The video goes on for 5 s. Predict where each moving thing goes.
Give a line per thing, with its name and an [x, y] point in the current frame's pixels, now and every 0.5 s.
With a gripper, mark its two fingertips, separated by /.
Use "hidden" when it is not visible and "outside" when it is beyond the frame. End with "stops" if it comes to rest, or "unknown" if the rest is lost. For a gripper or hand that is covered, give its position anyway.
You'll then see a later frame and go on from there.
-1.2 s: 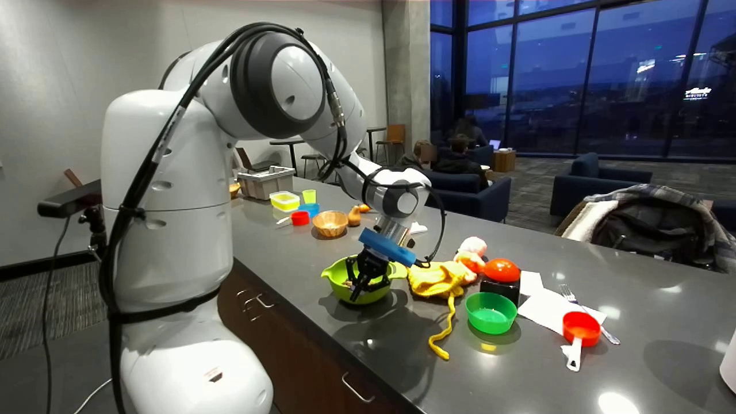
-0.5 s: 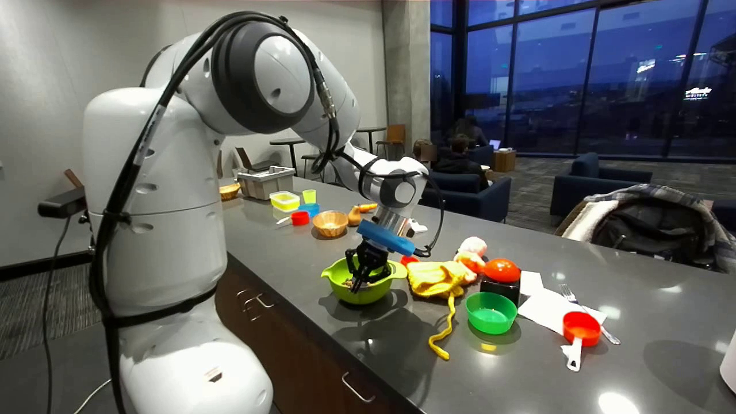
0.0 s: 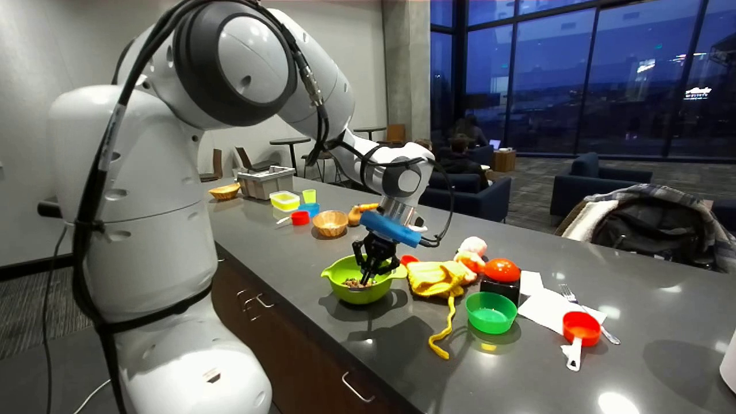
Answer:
black serving spoon: [374, 265] [392, 261] [394, 278] [396, 296] [396, 308] [397, 320] [395, 327] [392, 329] stops
gripper: [364, 284]/[363, 284] [385, 281]/[384, 281] [388, 299]/[388, 298] [381, 321]/[381, 320] [375, 334]/[375, 333] [374, 343]/[372, 341] [378, 350]/[364, 332] [391, 353]/[366, 324] [406, 341]/[376, 323] [418, 326]/[387, 316] [404, 311]/[378, 298]

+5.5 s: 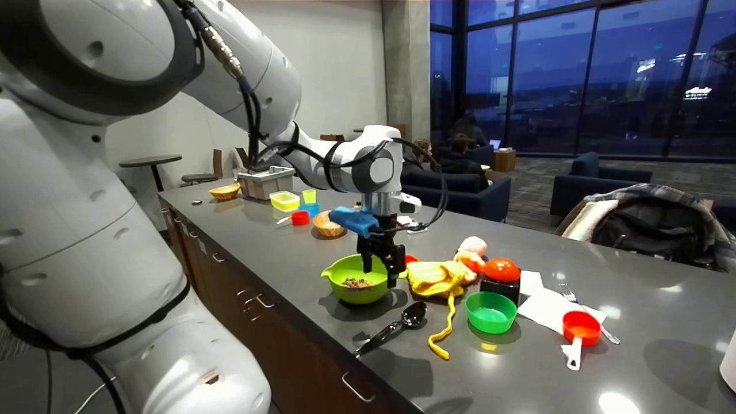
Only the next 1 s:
gripper: [392, 287]/[369, 274] [392, 259]/[370, 249] [410, 243]/[386, 237]

